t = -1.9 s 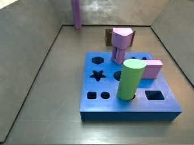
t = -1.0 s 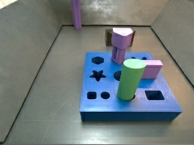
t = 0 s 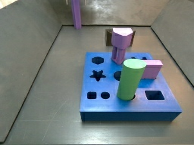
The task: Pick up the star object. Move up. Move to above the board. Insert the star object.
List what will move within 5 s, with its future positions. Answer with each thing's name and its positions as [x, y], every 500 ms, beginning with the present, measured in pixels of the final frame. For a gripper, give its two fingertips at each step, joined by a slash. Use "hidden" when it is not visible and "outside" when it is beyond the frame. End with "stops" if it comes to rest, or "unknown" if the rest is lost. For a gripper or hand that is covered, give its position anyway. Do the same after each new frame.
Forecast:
purple star peg: [76, 14] [76, 14] [75, 14] [75, 13] [76, 12] [75, 7] [74, 2] hidden hidden hidden hidden
gripper: [85, 5]/[69, 4] [84, 8]/[68, 7] [79, 8]/[72, 7] [79, 7]/[72, 7] [80, 5]/[73, 4] outside outside outside outside outside outside

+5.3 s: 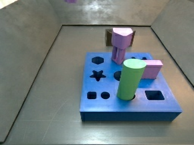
purple star peg: hidden hidden hidden hidden [97, 6] [102, 29] [107, 42] [104, 45] [100, 48] [100, 49] [99, 49]
gripper: outside outside outside outside outside [113, 9]/[94, 9] [116, 33]/[100, 33] [111, 37]/[95, 37] [109, 40]/[93, 39] [109, 40]/[93, 40] [108, 40]/[92, 41]

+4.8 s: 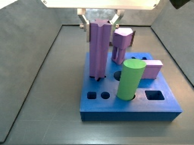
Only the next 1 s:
purple star peg: [99, 49] [100, 49] [98, 54]
gripper: [108, 41]/[92, 41] [108, 40]/[92, 41] [106, 46]/[91, 47]

